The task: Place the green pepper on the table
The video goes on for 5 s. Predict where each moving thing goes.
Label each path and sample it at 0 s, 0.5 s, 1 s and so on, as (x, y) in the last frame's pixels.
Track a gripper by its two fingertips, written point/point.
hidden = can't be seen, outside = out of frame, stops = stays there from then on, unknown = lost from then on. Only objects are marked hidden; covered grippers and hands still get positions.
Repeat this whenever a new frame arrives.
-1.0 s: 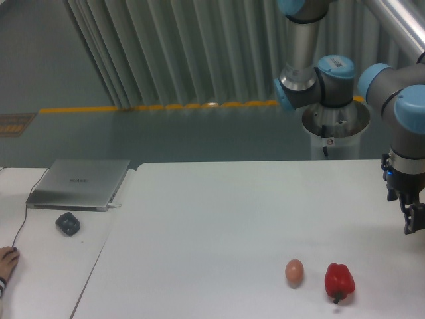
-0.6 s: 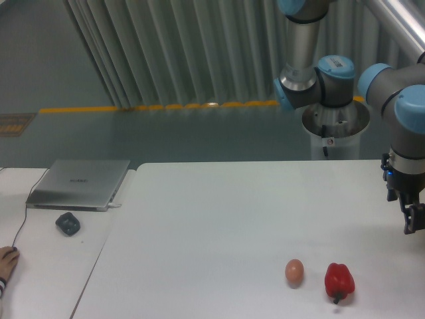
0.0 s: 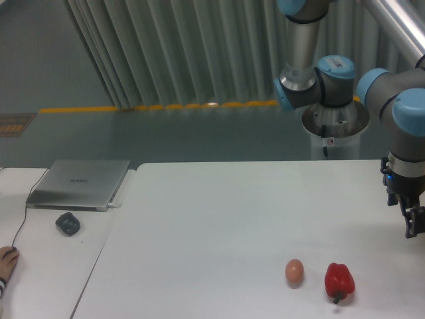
gripper: (412, 234)/(394, 205) (421, 234)/(403, 205) outside outside outside outside outside outside outside outside outside

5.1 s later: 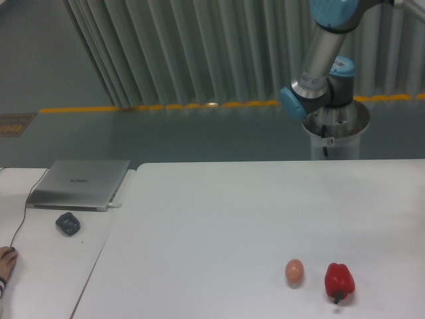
green bell pepper: hidden hidden hidden hidden (424, 213) (392, 223) (363, 234) (355, 243) (355, 243) (353, 243) (350, 243)
gripper: outside outside outside outside outside (411, 228)/(398, 211) (379, 238)/(368, 220) (372, 248)/(360, 231) (371, 247)/(359, 229) (375, 250)/(357, 223) (380, 251)/(359, 222)

